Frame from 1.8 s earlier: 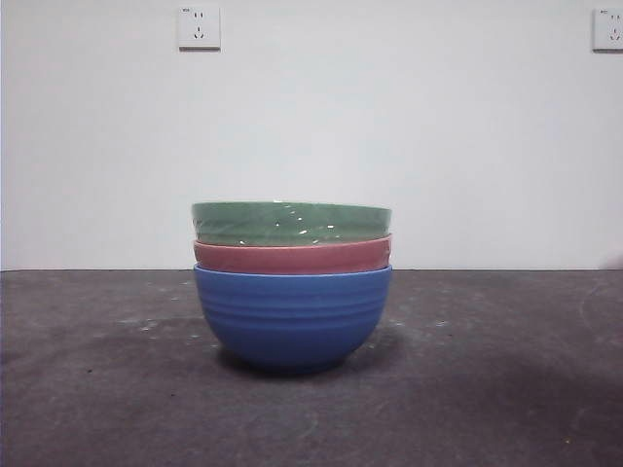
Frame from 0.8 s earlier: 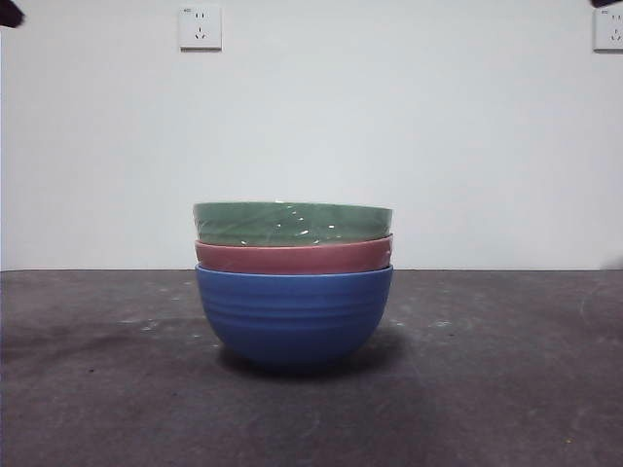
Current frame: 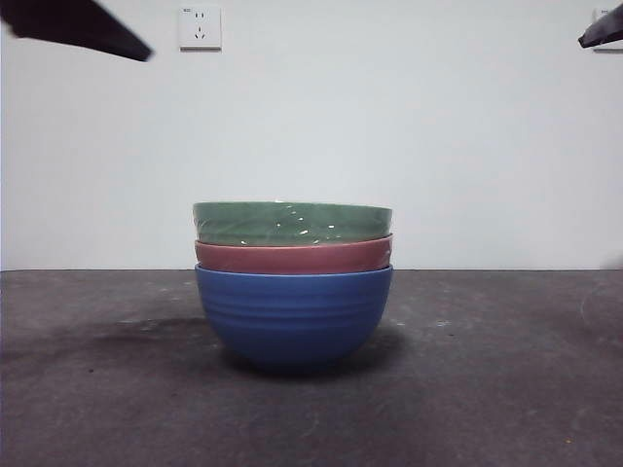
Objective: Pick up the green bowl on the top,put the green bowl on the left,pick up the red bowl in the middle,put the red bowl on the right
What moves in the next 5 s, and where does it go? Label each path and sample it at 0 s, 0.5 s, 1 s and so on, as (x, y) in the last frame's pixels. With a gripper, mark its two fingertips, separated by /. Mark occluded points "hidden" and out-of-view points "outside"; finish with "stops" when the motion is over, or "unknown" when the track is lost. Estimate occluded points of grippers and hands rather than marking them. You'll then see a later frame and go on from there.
green bowl: (292, 258) (292, 258) (292, 255) (286, 193) (229, 102) (91, 183) (88, 295) (91, 310) stops
red bowl: (293, 287) (293, 287) (293, 287) (289, 287) (286, 287) (286, 287) (290, 287) (288, 287) (287, 287) (287, 287) (293, 261)
left gripper: (149, 55)/(167, 0) (263, 139)/(291, 109) (286, 213)/(299, 210) (289, 144)/(300, 142) (244, 45)/(253, 44) (121, 139)/(130, 139) (130, 265)/(138, 268) (118, 134)/(156, 131) outside outside outside
right gripper: (548, 0)/(580, 42) (548, 0)/(580, 42) (548, 0)/(580, 42) (548, 0)/(580, 42) (548, 0)/(580, 42) (548, 0)/(580, 42) (545, 0)/(582, 44) (494, 12)/(536, 60) (367, 134)/(414, 148) (355, 234)/(382, 232) (361, 228)/(375, 223)

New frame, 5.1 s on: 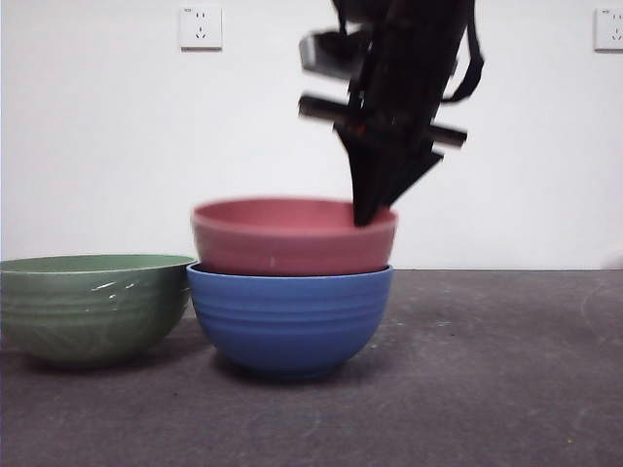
red bowl: (294, 258) (462, 209) (507, 261) (496, 309) stops
right gripper: (361, 225)/(374, 220) (532, 172)/(544, 168) (574, 225)/(588, 220) (513, 147)/(544, 155) outside outside outside outside outside outside outside

